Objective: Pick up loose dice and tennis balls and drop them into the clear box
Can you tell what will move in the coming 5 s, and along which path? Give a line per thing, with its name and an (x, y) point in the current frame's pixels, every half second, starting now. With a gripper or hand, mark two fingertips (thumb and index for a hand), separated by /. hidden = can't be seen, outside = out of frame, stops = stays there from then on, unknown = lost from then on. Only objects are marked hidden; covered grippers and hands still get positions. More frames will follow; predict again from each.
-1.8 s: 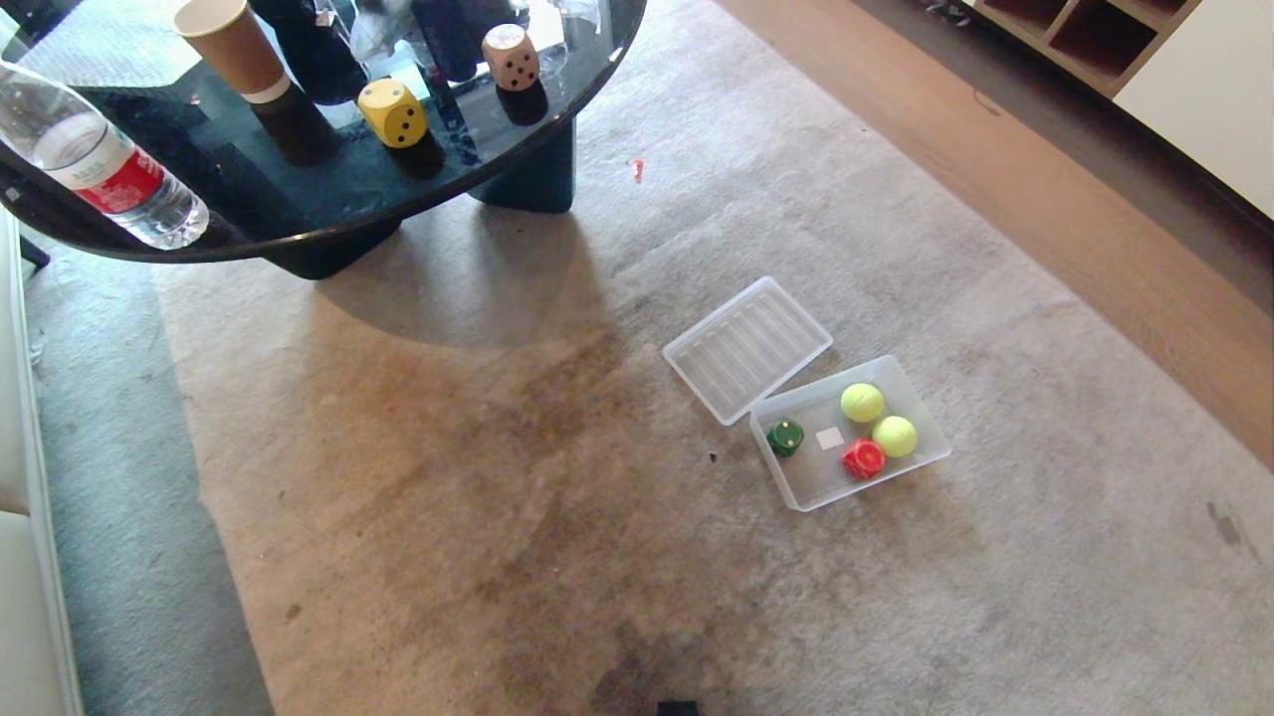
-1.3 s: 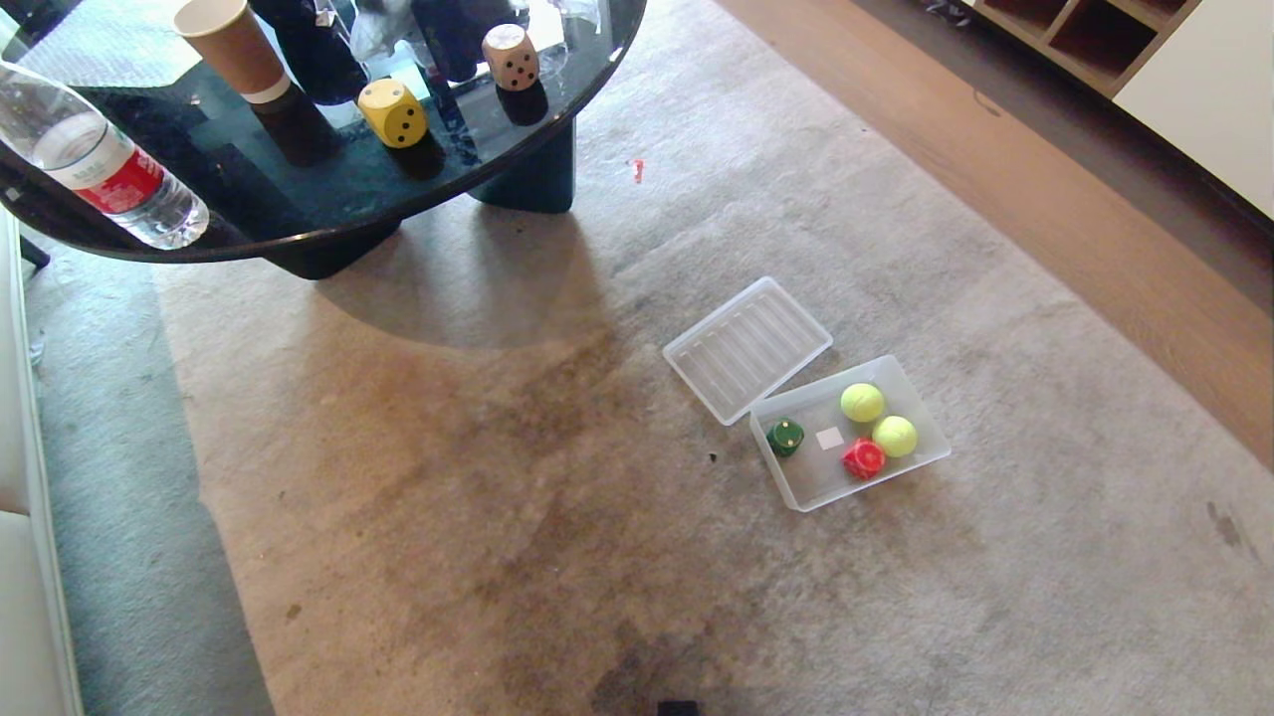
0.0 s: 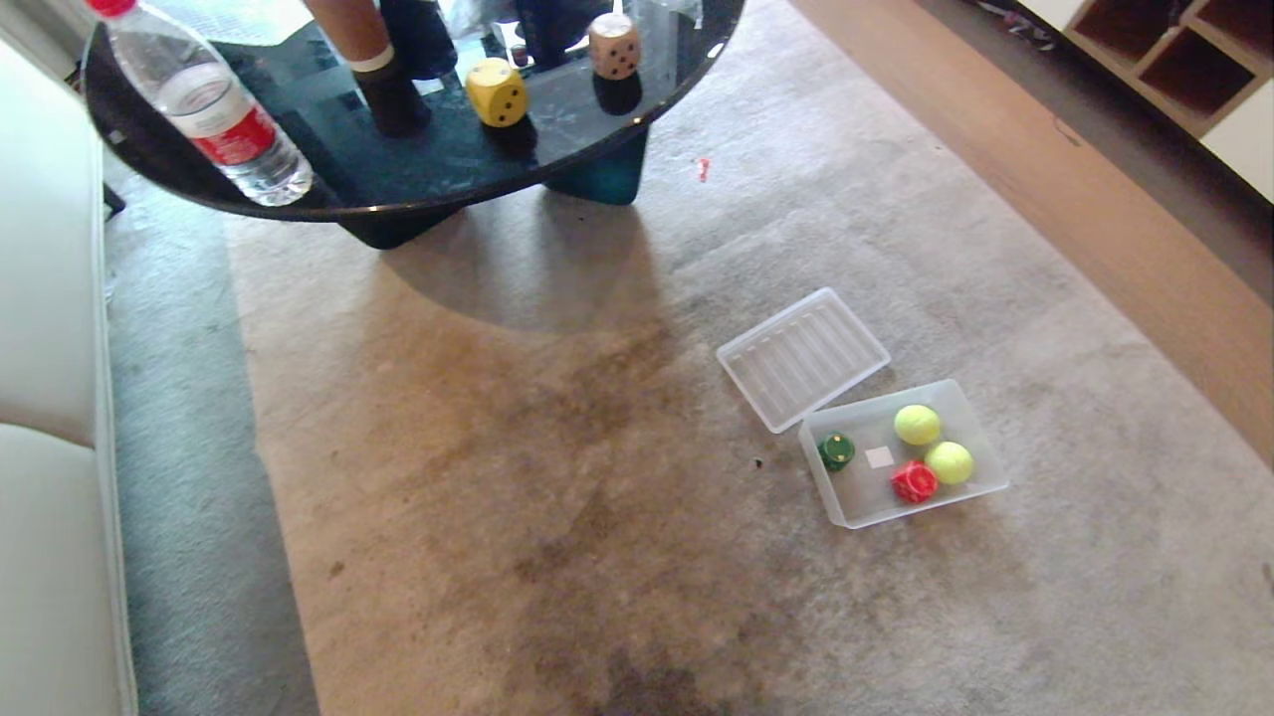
yellow die: (496, 92) (746, 77) (985, 101) (971, 106) (940, 149) (902, 198) (872, 243) (854, 280) (839, 317) (830, 339) (833, 347)

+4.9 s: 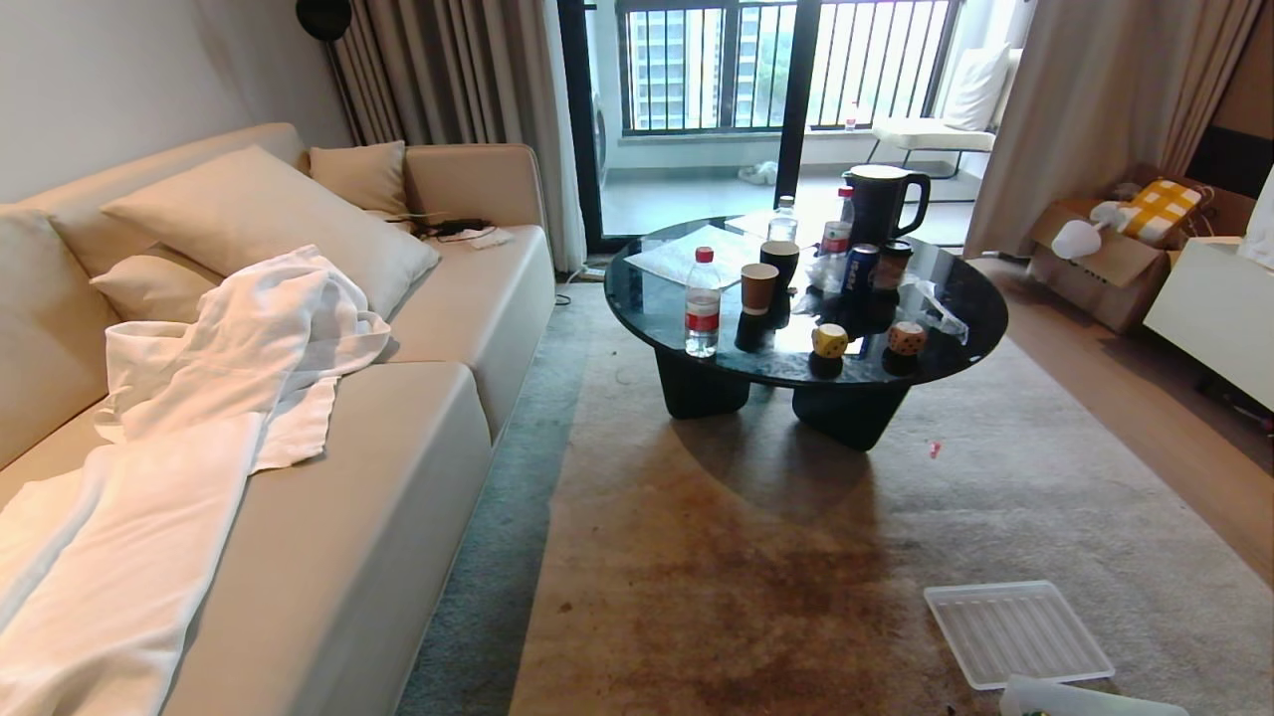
yellow die: (828, 340) (845, 366) (866, 398) (894, 441) (928, 491) (969, 554) (997, 599) (966, 586) (926, 571) (924, 575) (935, 595)

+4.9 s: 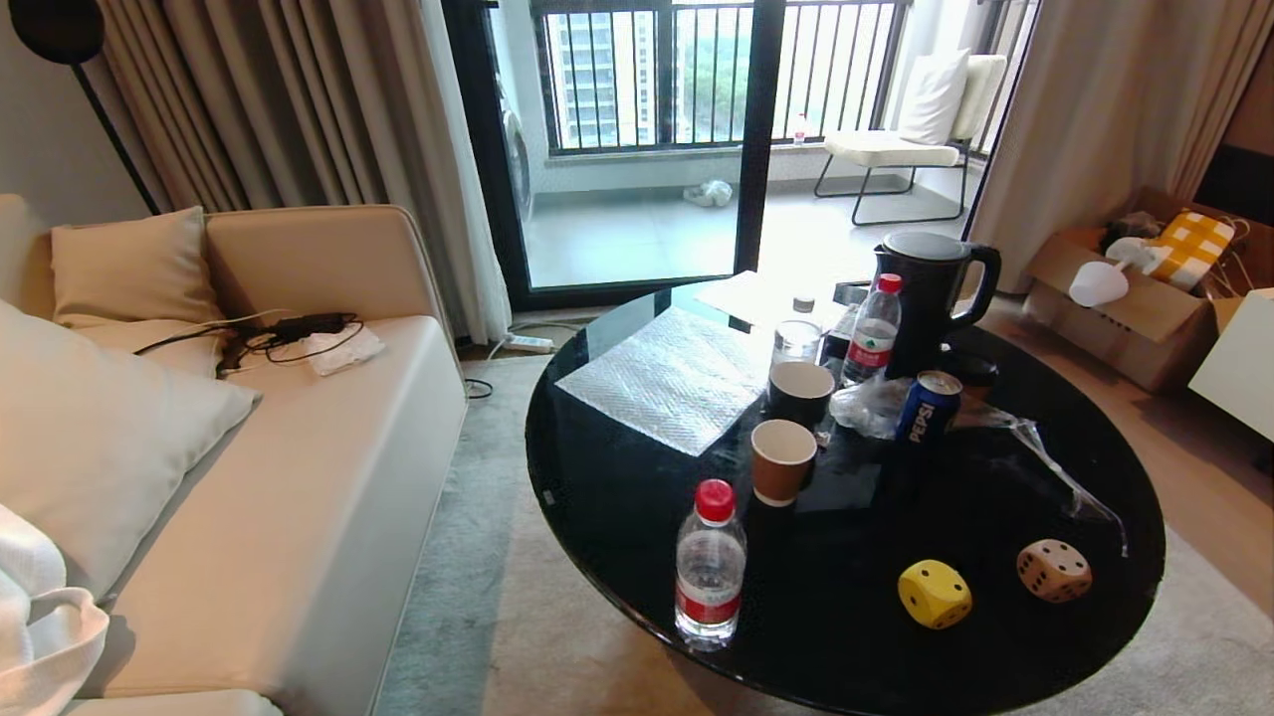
yellow die: (934, 593) (945, 613) stops
robot's right gripper: outside outside outside outside (1177, 549)/(1179, 548) (1023, 538)/(1025, 538) (973, 525)/(975, 525) (942, 540)/(971, 537) (920, 581)/(981, 567) (908, 611)/(975, 589) (902, 618)/(972, 592)

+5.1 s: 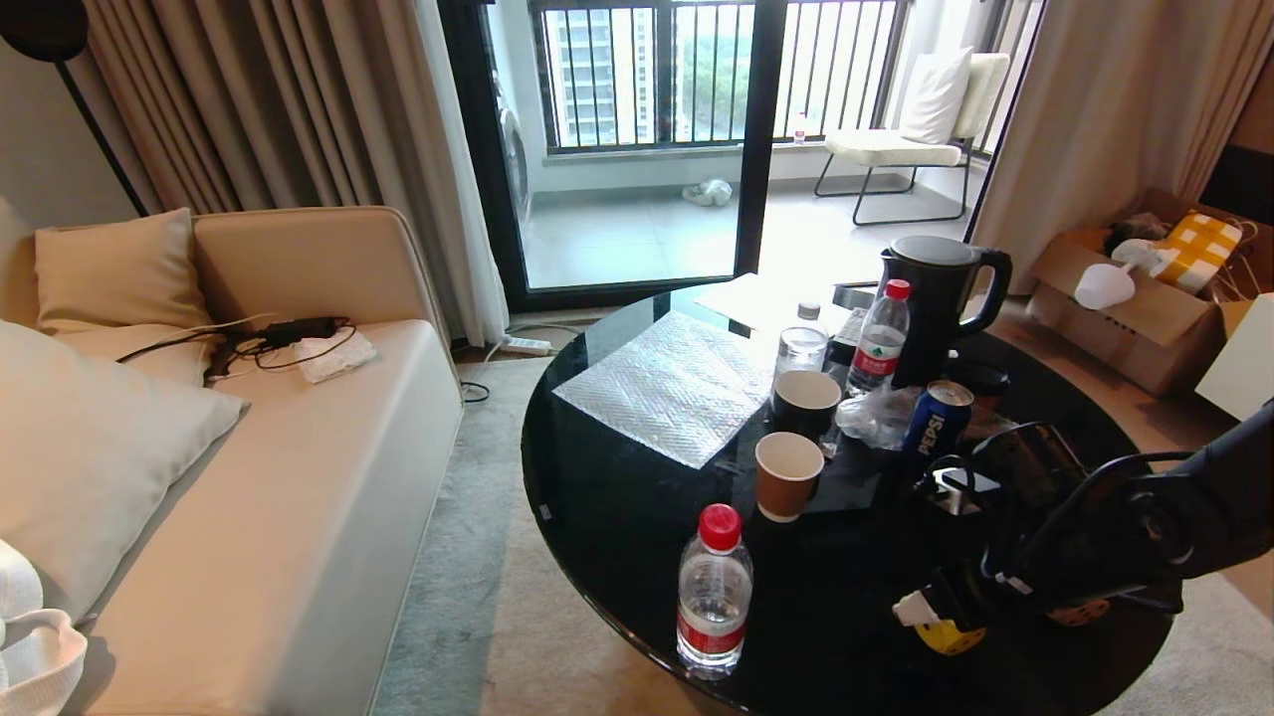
yellow die: (948, 617) (948, 617) (949, 618) (971, 593) (1113, 603) hidden hidden hidden hidden hidden hidden
robot's right gripper: (901, 620)/(971, 593) (901, 627)/(970, 600) (930, 626)/(966, 609) (944, 603)/(982, 586) (1057, 584)/(1109, 570) outside outside outside stops

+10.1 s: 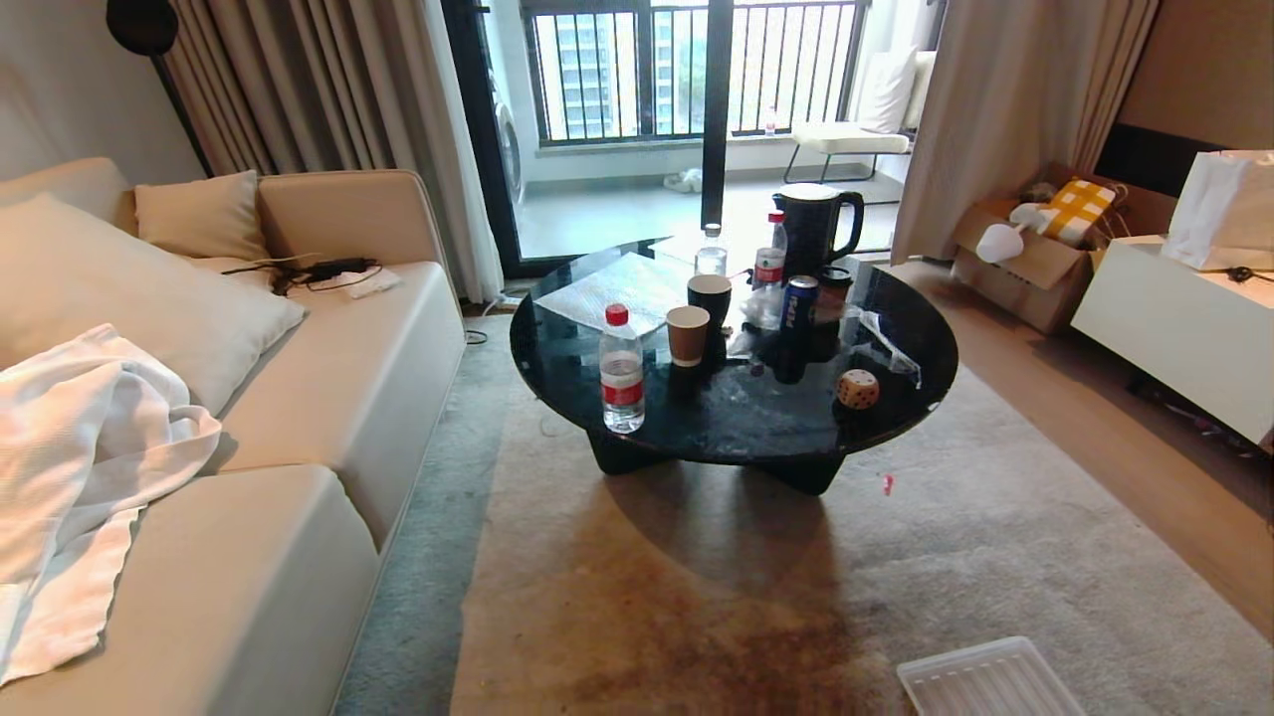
human hand: outside outside outside outside (758, 142)/(772, 158) (513, 117)/(521, 131) (378, 123)/(380, 137) (190, 45)/(190, 61) (193, 18)/(193, 32) outside outside

